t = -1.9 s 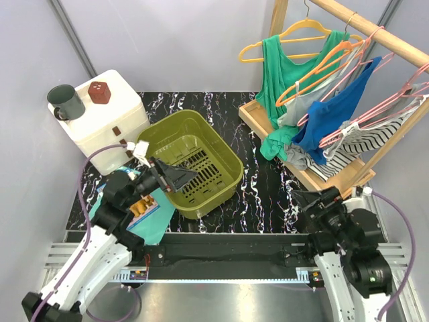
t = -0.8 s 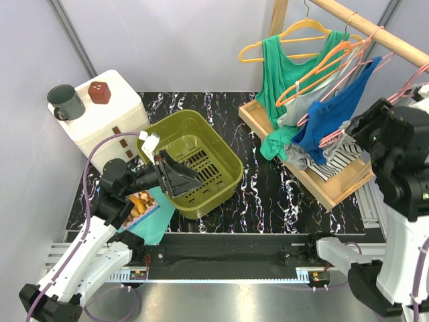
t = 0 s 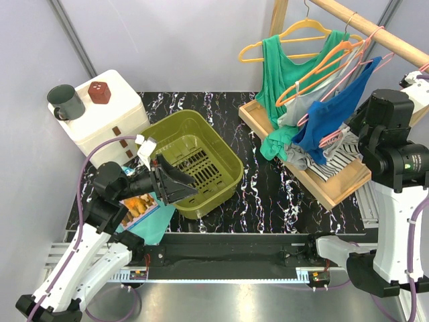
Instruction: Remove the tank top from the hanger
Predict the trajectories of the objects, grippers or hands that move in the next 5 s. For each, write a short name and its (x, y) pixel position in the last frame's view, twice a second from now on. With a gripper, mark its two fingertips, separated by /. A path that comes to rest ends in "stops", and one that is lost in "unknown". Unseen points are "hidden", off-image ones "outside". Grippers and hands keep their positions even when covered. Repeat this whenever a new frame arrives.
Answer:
black and white striped tank top: (362, 142) (362, 142) (362, 144) (363, 147) (360, 162) (349, 173) (358, 190) (377, 211) (359, 243) (309, 245) (294, 239)
pink wire hanger: (385, 113) (385, 113) (387, 114) (392, 122) (383, 151) (365, 175) (379, 201) (406, 232) (380, 239) (306, 232) (282, 234)
grey tank top: (359, 131) (359, 131) (359, 131) (361, 129) (358, 134) (353, 137) (350, 142) (347, 149) (343, 157) (340, 161) (340, 163)
pink wire hanger: (383, 109) (383, 109) (381, 106) (377, 103) (376, 104) (373, 104) stops
robot's left gripper: (195, 179)/(198, 189) (195, 180)/(198, 189) (195, 181)/(198, 190) (195, 181)/(198, 190) (196, 182)/(198, 191) (200, 183)/(203, 192) (228, 197)/(230, 207) (242, 203)/(243, 214) (246, 206)/(248, 218) (210, 181)/(214, 199) (222, 184)/(231, 193)
robot's right gripper: (358, 114)/(369, 122) (361, 115)/(367, 120) (367, 119)/(367, 119) (383, 121)/(383, 121) (378, 161)/(378, 161) (353, 186)/(353, 186) (371, 211)/(371, 211) (410, 257)/(410, 257) outside (304, 232)/(304, 232) (300, 241)/(300, 241)

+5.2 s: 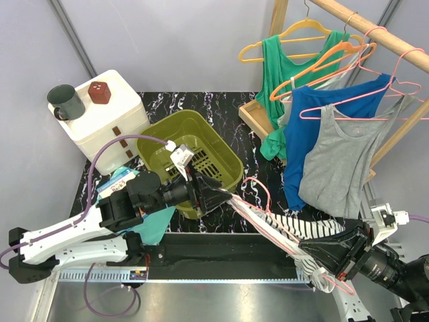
black and white striped tank top: (295, 238) (290, 235) (290, 230) (292, 223) (287, 206) (284, 201) (283, 200) (280, 201) (277, 204) (275, 207) (276, 209)
pink wire hanger: (283, 235) (282, 225) (283, 217) (283, 206) (280, 184) (278, 174) (277, 175) (276, 180) (274, 186) (278, 189) (288, 190)
robot's left gripper: (222, 184)/(231, 194) (217, 181)/(228, 191) (229, 176)/(242, 183) (231, 161)/(244, 167) (234, 161)/(248, 173) (252, 148)/(260, 165) (272, 126)/(284, 143) (274, 134)/(274, 134) (279, 142)/(279, 142) (288, 148)/(288, 148) (301, 151)/(303, 156)
robot's right gripper: (301, 240)/(301, 240) (302, 228)/(302, 228) (303, 220)/(303, 220) (300, 212)/(300, 212) (297, 189)/(297, 189) (291, 178)/(291, 178) (289, 175)/(289, 175) (281, 169)/(284, 167) (276, 162)/(281, 160) (275, 175)/(279, 171) (276, 171)/(276, 171)

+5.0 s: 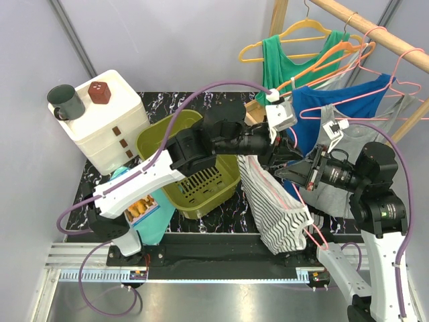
black and white striped tank top: (276, 209) (278, 204) (279, 203) (279, 203) (278, 202) (276, 194) (274, 196) (271, 196) (271, 191) (268, 200) (268, 200)
pink wire hanger: (288, 191) (287, 183) (286, 184) (286, 184) (287, 187) (287, 187) (286, 152) (282, 109) (307, 114) (311, 149) (320, 151)
robot's left gripper: (301, 151)/(303, 156) (242, 141)/(256, 164) (242, 137)/(254, 144) (246, 136)/(262, 146) (256, 138)/(256, 138) (248, 116)/(248, 116) (253, 128)/(253, 128) (256, 124)/(256, 124) (264, 131)/(265, 131) (252, 155)/(264, 171) (293, 188)/(311, 220)
robot's right gripper: (276, 171)/(276, 171) (279, 164)/(279, 164) (280, 167)/(280, 167) (280, 167)/(280, 167) (281, 170)/(281, 170) (282, 184)/(282, 184) (283, 146)/(283, 146) (280, 98)/(280, 98) (309, 118)/(309, 118) (307, 144)/(307, 144) (320, 141)/(320, 141)

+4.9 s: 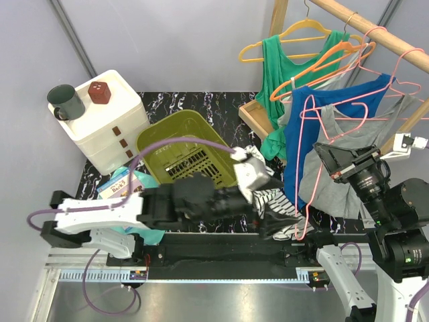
pink wire hanger: (318, 153) (327, 147) (333, 140) (274, 101) (246, 86) (263, 78) (288, 59) (299, 56) (310, 53) (319, 51) (319, 53)
robot's left gripper: (284, 184)/(298, 216) (296, 185)/(321, 211) (296, 189)/(296, 189) (247, 162)/(247, 162) (190, 122)/(190, 122) (218, 114)/(218, 114) (236, 81)/(236, 81) (260, 67)/(260, 67) (275, 70)/(275, 70) (283, 75)/(283, 75) (282, 81)/(283, 82)
robot's right gripper: (316, 143)/(316, 143) (329, 140)/(329, 140) (330, 137)/(330, 137) (326, 149)/(336, 151) (326, 178)/(340, 176) (324, 201)/(340, 199) (322, 206)/(338, 204) (320, 205)/(335, 204) (316, 204)/(330, 203) (314, 204)/(327, 203) (307, 199)/(320, 200)

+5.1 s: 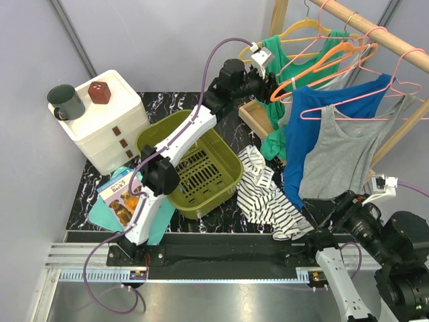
black and white striped tank top: (268, 200) (268, 200) (268, 200) (268, 201) (266, 202) (264, 202) (256, 182) (204, 142) (188, 151) (181, 162) (180, 163)
robot's left gripper: (276, 82)/(284, 89) (243, 81)/(257, 94) (206, 140)/(218, 152) (186, 161)/(194, 178) (179, 172)/(188, 189) (176, 173)/(186, 190) (160, 166)/(176, 179) (134, 168)/(155, 177) (132, 172)/(153, 183) (141, 182)/(160, 197) (146, 182)/(163, 196)
robot's right gripper: (303, 198)/(317, 200) (290, 188)/(304, 193) (272, 180)/(287, 189) (260, 193)/(278, 202) (250, 194)/(269, 199) (267, 204)/(267, 204) (256, 159)/(256, 159) (199, 120)/(199, 120) (186, 138)/(188, 137) (179, 143)/(199, 139) (199, 134)/(222, 129)

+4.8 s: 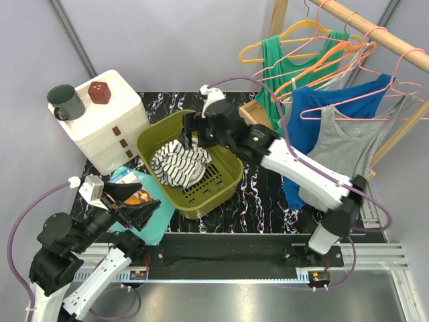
grey tank top: (340, 163) (340, 163) (340, 163) (340, 163) (340, 163) (342, 164) (345, 166) (351, 169) (334, 182) (310, 189) (294, 192)
pink wire hanger: (373, 102) (373, 102) (373, 102) (373, 102) (373, 102) (377, 103) (378, 104) (387, 115) (345, 161) (302, 176) (276, 180)
robot's left gripper: (142, 184)/(160, 199) (153, 177)/(171, 190) (160, 173)/(177, 186) (163, 178)/(178, 191) (164, 179)/(179, 192) (167, 179)/(181, 191) (166, 179)/(181, 192) (166, 179)/(181, 191) (170, 179)/(185, 192) (190, 171)/(201, 184) (231, 161)/(244, 178)
robot's right gripper: (181, 139)/(203, 133) (225, 132)/(249, 127) (297, 104)/(326, 113) (324, 92)/(350, 106) (346, 90)/(365, 104) (351, 99)/(356, 103) (354, 99)/(354, 99) (365, 119)/(365, 119) (345, 162)/(345, 162) (288, 199)/(288, 199) (276, 188)/(276, 188)

